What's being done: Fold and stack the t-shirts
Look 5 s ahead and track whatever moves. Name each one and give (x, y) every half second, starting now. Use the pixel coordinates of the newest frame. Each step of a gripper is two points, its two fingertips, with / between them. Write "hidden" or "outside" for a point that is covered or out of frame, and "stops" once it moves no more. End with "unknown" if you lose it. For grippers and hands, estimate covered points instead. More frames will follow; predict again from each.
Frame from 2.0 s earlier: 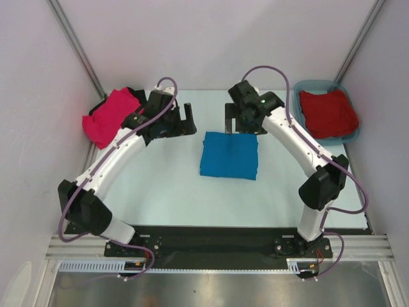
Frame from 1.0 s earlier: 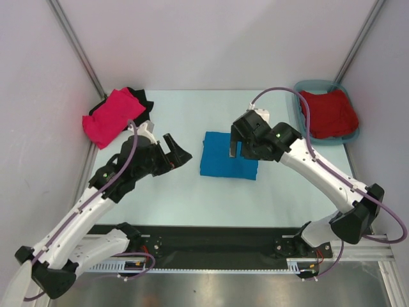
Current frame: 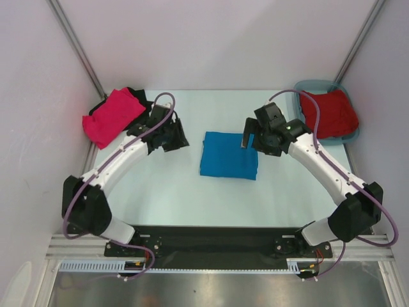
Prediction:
blue t-shirt: (229, 155) (229, 155) (229, 155) (229, 155) (231, 156) (239, 160) (237, 128) (200, 88) (156, 85) (148, 75) (133, 94)
robot's left gripper: (179, 147)/(188, 144) (189, 148)/(197, 145) (192, 147)/(208, 141) (201, 151)/(214, 145) (212, 153)/(223, 147) (228, 161)/(228, 161) (235, 126)/(235, 126) (185, 77)/(185, 77) (139, 75)/(139, 75) (142, 59)/(142, 59) (120, 86)/(120, 86)
robot's right gripper: (243, 146)/(266, 152) (254, 120)/(276, 127) (259, 121)/(279, 128) (258, 121)/(279, 128) (259, 121)/(279, 129) (259, 125)/(279, 133) (260, 124)/(280, 133) (260, 124)/(280, 132) (258, 123)/(277, 132) stops

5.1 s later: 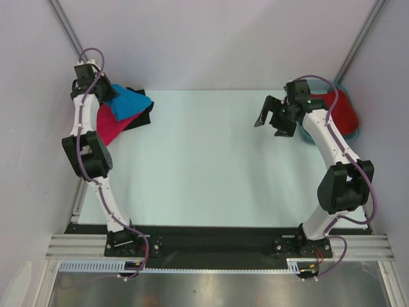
blue t-shirt: (127, 102) (117, 113) (117, 117) (130, 99) (143, 82) (116, 93) (117, 108) (113, 113) (110, 115) stops
robot's left gripper: (118, 94)/(118, 94) (102, 105)/(102, 105) (104, 113)/(104, 113) (124, 90)/(124, 90) (142, 70)/(142, 70) (103, 86)/(103, 86) (109, 117)/(109, 117) (94, 124)/(112, 115) (100, 83)/(120, 75) (132, 88)/(150, 81) (202, 111)/(220, 109)
robot's right gripper: (256, 125)/(275, 134) (254, 128)/(272, 137) (253, 129)/(272, 137) (253, 130)/(271, 139) (253, 130)/(272, 139) (246, 129)/(265, 136) (247, 132)/(265, 139) (248, 131)/(265, 139) (247, 133)/(264, 141) (252, 129)/(270, 138) (264, 109)/(287, 114)

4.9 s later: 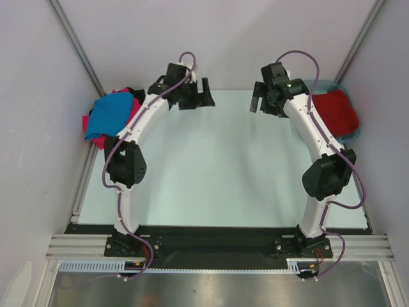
robot's left gripper: (195, 107)/(213, 104) (205, 131)/(223, 128) (208, 114)/(226, 110) (207, 116)/(224, 112) (200, 135)/(218, 132) (201, 131)/(218, 130) (197, 130)/(214, 129) (196, 132)/(213, 130) stops
robot's right gripper: (258, 111)/(281, 115) (281, 100)/(303, 108) (266, 102)/(287, 109) (258, 103)/(280, 110) (289, 95)/(311, 103) (313, 98)/(333, 107) (319, 110)/(336, 119) (308, 119)/(321, 129) (307, 123)/(318, 131) (310, 124)/(321, 130) (317, 125)/(317, 126)

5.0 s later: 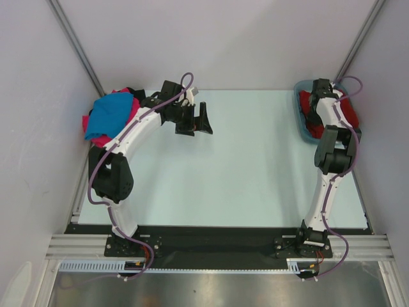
dark red t-shirt: (328, 114) (328, 113) (298, 85) (260, 98) (256, 112) (266, 119) (264, 129) (242, 144) (221, 157) stops
robot's left gripper: (194, 134)/(211, 132) (194, 136)/(211, 134) (195, 136)/(211, 135) (193, 133)/(210, 132) (182, 126)/(200, 123) (173, 119)/(192, 115) (171, 119)/(190, 115) (156, 114)/(177, 109) (163, 119)/(182, 112) (179, 133)/(197, 127) (179, 142)/(197, 136)
robot's right gripper: (317, 125)/(317, 125) (320, 112)/(321, 112) (314, 53)/(315, 53) (281, 35)/(281, 35) (237, 60)/(238, 60) (263, 61)/(263, 61) (239, 76)/(239, 77) (197, 122)/(204, 131) (253, 117)/(269, 125) (257, 162)/(269, 169) (251, 170)/(259, 175)

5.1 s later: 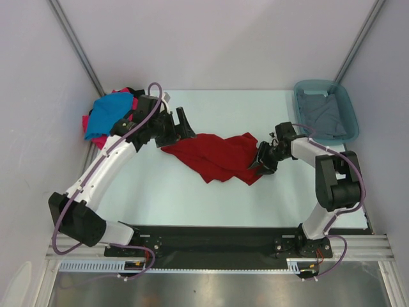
dark red t-shirt: (221, 157) (221, 157) (221, 157) (221, 157) (221, 157) (221, 157) (221, 157) (225, 152) (240, 148) (254, 158) (253, 165)
robot's left gripper: (176, 142)/(195, 136) (174, 143)/(193, 138) (175, 143)/(194, 139) (173, 144)/(193, 140) (171, 145)/(191, 141) (171, 144)/(191, 140) (173, 144)/(193, 140) (180, 143)/(188, 142) (183, 144)/(187, 143) (187, 145)/(191, 144) (188, 144)/(193, 143)
robot's right gripper: (248, 168)/(255, 173) (245, 168)/(251, 173) (251, 167)/(257, 172) (251, 171)/(257, 176) (248, 170)/(251, 173) (250, 169)/(251, 170) (249, 163)/(249, 163) (244, 112)/(244, 112) (259, 87)/(259, 87) (271, 105)/(271, 105) (263, 140)/(271, 143)

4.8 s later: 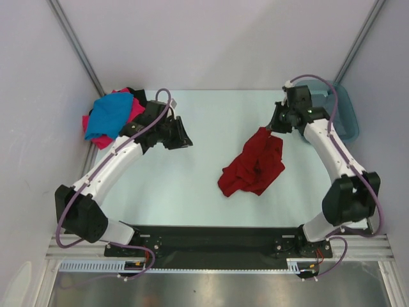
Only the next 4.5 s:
robot's right gripper: (269, 128)/(269, 128) (259, 138)/(270, 142) (253, 131)/(263, 137) (245, 141)/(253, 146) (241, 148)/(250, 154) (243, 158)/(253, 164) (246, 164)/(255, 168) (241, 155)/(250, 160) (246, 152)/(255, 157) (251, 151)/(260, 155)

